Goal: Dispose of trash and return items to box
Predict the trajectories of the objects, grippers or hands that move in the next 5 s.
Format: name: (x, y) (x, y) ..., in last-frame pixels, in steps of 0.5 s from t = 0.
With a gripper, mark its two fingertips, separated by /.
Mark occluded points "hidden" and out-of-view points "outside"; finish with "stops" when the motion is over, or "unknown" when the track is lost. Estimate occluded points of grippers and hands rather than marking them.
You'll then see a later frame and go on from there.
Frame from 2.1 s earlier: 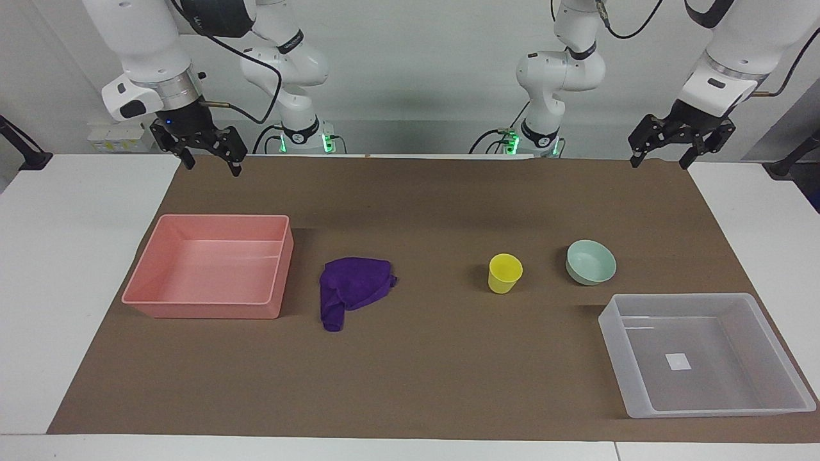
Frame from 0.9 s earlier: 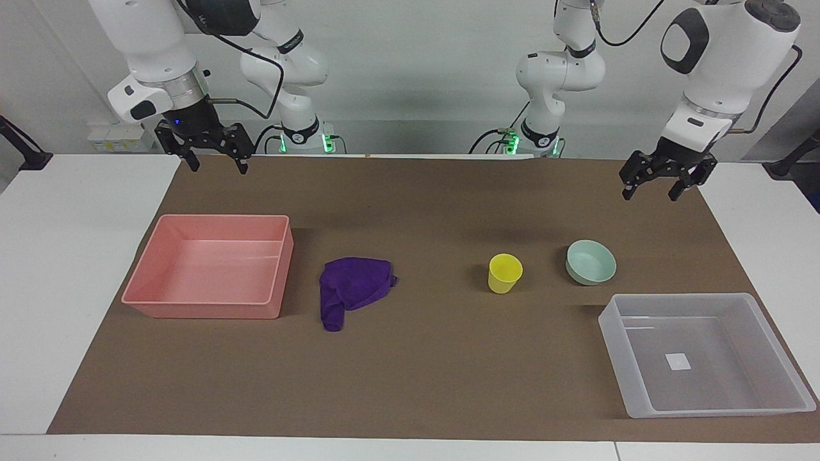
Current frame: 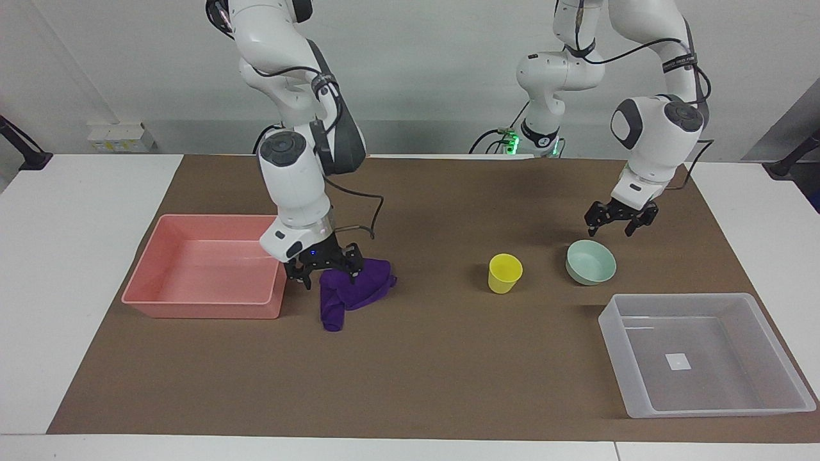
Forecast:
purple cloth: (354, 288) (354, 288) (354, 288) (351, 286) (326, 255) (249, 249) (219, 270) (237, 275) stops
pale green bowl: (591, 262) (591, 262) (591, 262) (587, 255) (612, 238) (645, 269) (671, 321) (672, 347) (661, 355) stops
robot's left gripper: (593, 236)/(627, 235) (590, 252)/(623, 251) (595, 260)/(612, 259) (609, 255)/(611, 255) (636, 236)/(637, 236) (673, 270)/(675, 270) (696, 319)/(698, 318) (699, 346)/(700, 346) (679, 352)/(680, 352) (676, 349)/(692, 346) (638, 302)/(680, 302)
robot's right gripper: (310, 285)/(350, 280) (325, 296)/(361, 292) (327, 294)/(350, 290) (335, 283)/(338, 283) (314, 245)/(318, 244) (231, 238)/(235, 238) (206, 262)/(209, 262) (219, 272)/(232, 272) (197, 259)/(236, 259) (227, 221)/(268, 224) (203, 172)/(248, 177)

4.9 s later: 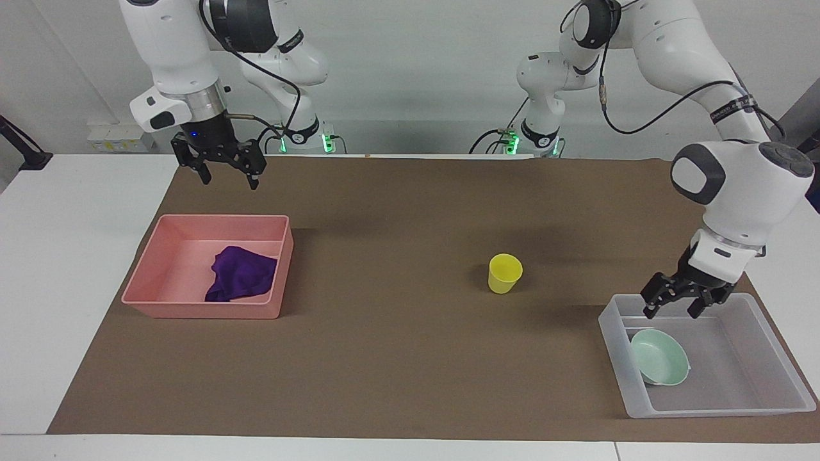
yellow cup: (505, 273) (505, 273) (505, 273) (505, 273) (509, 272) (547, 270) (639, 285) (680, 307) (665, 335) (655, 343) (657, 344)
robot's left gripper: (652, 316)/(692, 315) (579, 271)/(619, 274) (518, 263)/(555, 266) (504, 269)/(534, 272) (517, 273)/(519, 273) (562, 269)/(563, 269) (656, 282)/(657, 282) (695, 301)/(696, 301) (683, 335)/(684, 335) (670, 339)/(678, 338) (653, 319)/(694, 319)
robot's right gripper: (210, 182)/(254, 187) (185, 150)/(230, 156) stops

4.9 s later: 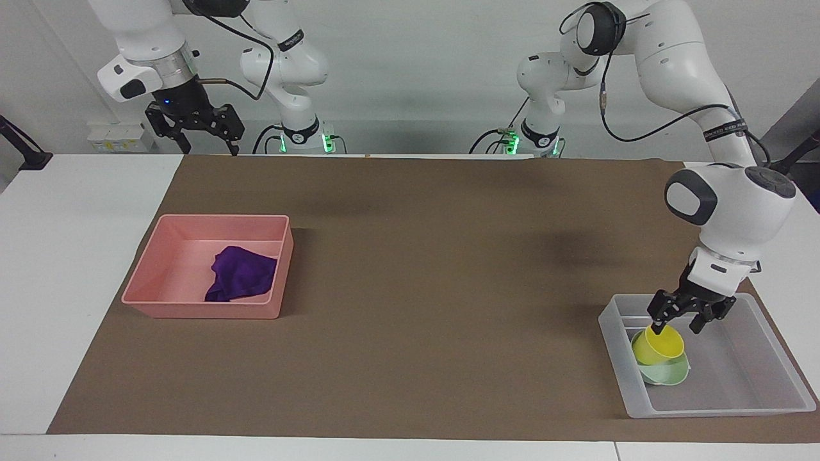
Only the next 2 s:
robot's left gripper: (660, 332)/(693, 331) (641, 262)/(687, 267) (645, 212)/(695, 217) (642, 192)/(692, 197) (638, 192)/(688, 197)

